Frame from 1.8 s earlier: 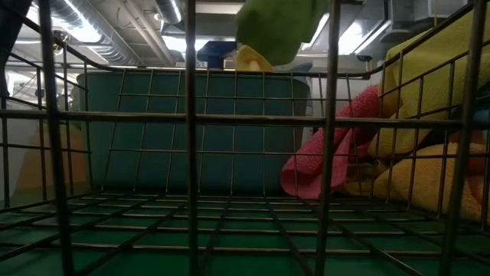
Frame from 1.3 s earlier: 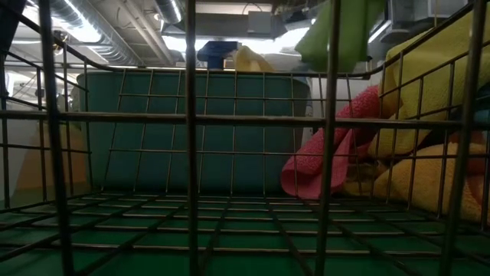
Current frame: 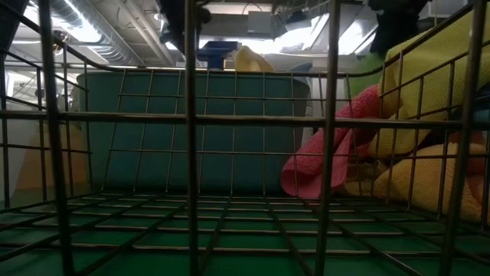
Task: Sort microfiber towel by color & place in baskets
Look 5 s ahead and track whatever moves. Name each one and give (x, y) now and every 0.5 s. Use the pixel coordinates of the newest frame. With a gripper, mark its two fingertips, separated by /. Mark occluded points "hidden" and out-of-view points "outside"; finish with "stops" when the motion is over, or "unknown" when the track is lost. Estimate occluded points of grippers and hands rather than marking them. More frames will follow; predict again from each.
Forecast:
light yellow towel: hidden hidden hidden hidden hidden hidden hidden hidden hidden (158, 63) (178, 51)
left gripper: (182, 60)/(196, 54) (177, 88)/(194, 85) (176, 95)/(191, 92) (175, 93)/(188, 90) (175, 92)/(187, 89) (175, 93)/(185, 91) (176, 94)/(183, 93) (176, 95)/(182, 94) (176, 95)/(181, 94) (170, 59)/(175, 56) outside
right gripper: (366, 58)/(394, 60) (358, 59)/(379, 61) stops

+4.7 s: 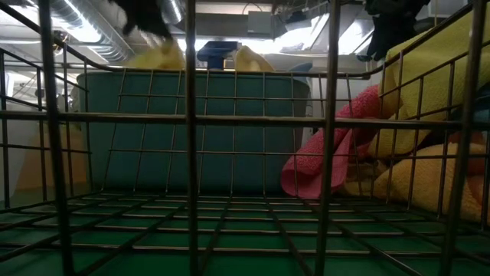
light yellow towel: (158, 63) (195, 40) (233, 17) hidden hidden hidden hidden hidden hidden hidden hidden
left gripper: (168, 41)/(172, 39) outside outside outside (211, 103)/(217, 103) (207, 99)/(218, 99) (210, 87)/(223, 85) (222, 61)/(237, 62) (238, 44)/(250, 44) outside outside
right gripper: (358, 59)/(378, 61) (358, 59)/(378, 61) (358, 59)/(378, 61) (357, 56)/(377, 56) (356, 53)/(375, 50) (364, 27)/(389, 29) outside outside outside outside outside

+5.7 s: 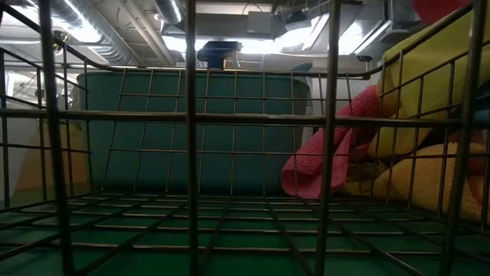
pink towel: (439, 11) (363, 29) (285, 20) (183, 23) hidden hidden hidden hidden hidden hidden hidden

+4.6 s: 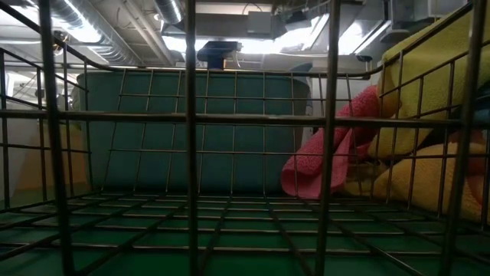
yellow towel: (433, 81) (433, 81) (433, 80) (416, 64) (367, 41) (297, 52) (226, 63) (170, 73) (170, 75) (169, 71) (168, 71)
left gripper: outside outside (178, 15)/(184, 13) outside (136, 30)/(141, 28) (134, 38)/(139, 35) (132, 45)/(137, 43) (130, 51)/(136, 49) (130, 51)/(136, 48) (128, 50)/(134, 48) (106, 64)/(116, 62)
right gripper: outside outside outside outside outside outside outside (216, 95)/(223, 95) (213, 109)/(225, 109) (217, 90)/(230, 90) outside

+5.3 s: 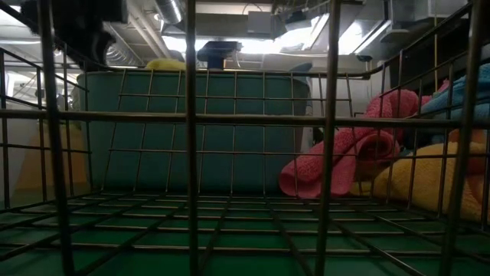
pale green towel: hidden hidden hidden hidden (119, 73) (148, 48) (170, 39) (189, 37) (188, 35) (230, 32) (284, 44)
left gripper: (89, 75)/(103, 72) (77, 92)/(95, 88) (76, 101)/(91, 99) (83, 108)/(91, 106) (128, 75)/(133, 72) outside outside outside outside outside outside

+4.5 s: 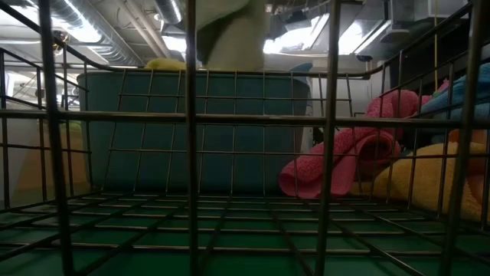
pale green towel: (230, 32) (284, 44) (338, 55) hidden hidden hidden hidden hidden hidden hidden hidden
left gripper: outside outside outside outside outside outside (142, 31)/(149, 28) (112, 75)/(121, 74) (95, 92)/(106, 90) (96, 94)/(106, 93) (96, 97)/(107, 95)
right gripper: outside outside (346, 28)/(351, 27) (348, 48)/(354, 48) (350, 83)/(359, 83) (353, 118)/(364, 118) (358, 121)/(372, 120) (363, 100)/(370, 99) (357, 94)/(363, 94) stops

